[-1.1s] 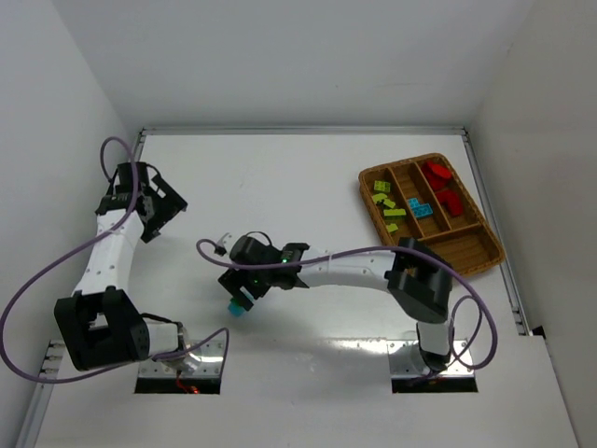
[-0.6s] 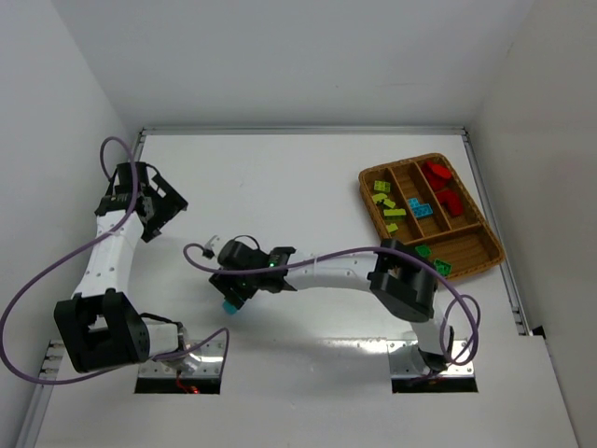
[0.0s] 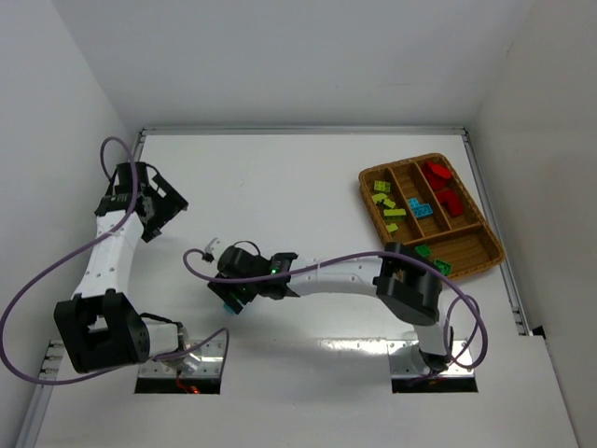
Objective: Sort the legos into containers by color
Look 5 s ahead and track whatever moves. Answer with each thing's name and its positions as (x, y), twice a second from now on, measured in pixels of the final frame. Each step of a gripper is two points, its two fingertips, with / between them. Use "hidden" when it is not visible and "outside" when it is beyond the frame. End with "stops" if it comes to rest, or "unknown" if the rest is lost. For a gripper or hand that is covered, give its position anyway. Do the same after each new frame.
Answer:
rounded cyan lego: (229, 306) (231, 304) (236, 295) (297, 227) (298, 223) (297, 230) (293, 231) (336, 222) (386, 188) (423, 193) (423, 209)
small green lego brick: hidden hidden hidden hidden hidden hidden (368, 196) (428, 242) (443, 248) stops
robot's left gripper: (160, 231)/(183, 209) (159, 230)/(183, 208) (164, 228)/(189, 208) (238, 214)/(264, 214) (288, 218)/(310, 237) (290, 223)/(301, 233) (288, 224)/(296, 230) (326, 212)/(334, 216) (380, 186)/(389, 188) (418, 191)/(427, 191) (422, 189)/(438, 188)
robot's right gripper: (228, 301)/(244, 281) (228, 304)/(241, 287) (237, 290)/(243, 282) (301, 214)/(309, 213) (300, 221)/(306, 223) (298, 222)/(303, 224) (346, 196)/(352, 200) (440, 248)/(447, 256) (435, 242)/(457, 268) (442, 231)/(465, 259) (448, 235)/(472, 263)

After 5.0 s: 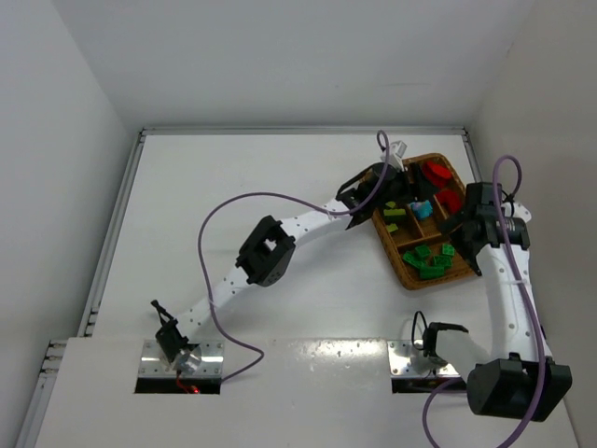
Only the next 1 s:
rounded cyan lego: (423, 209) (427, 223) (427, 223)
robot's left gripper: (419, 190)/(438, 189) (400, 189)/(425, 190) (254, 156)/(283, 150)
robot's right gripper: (448, 236)/(472, 264) (440, 226)/(469, 252) (422, 220)/(455, 240)

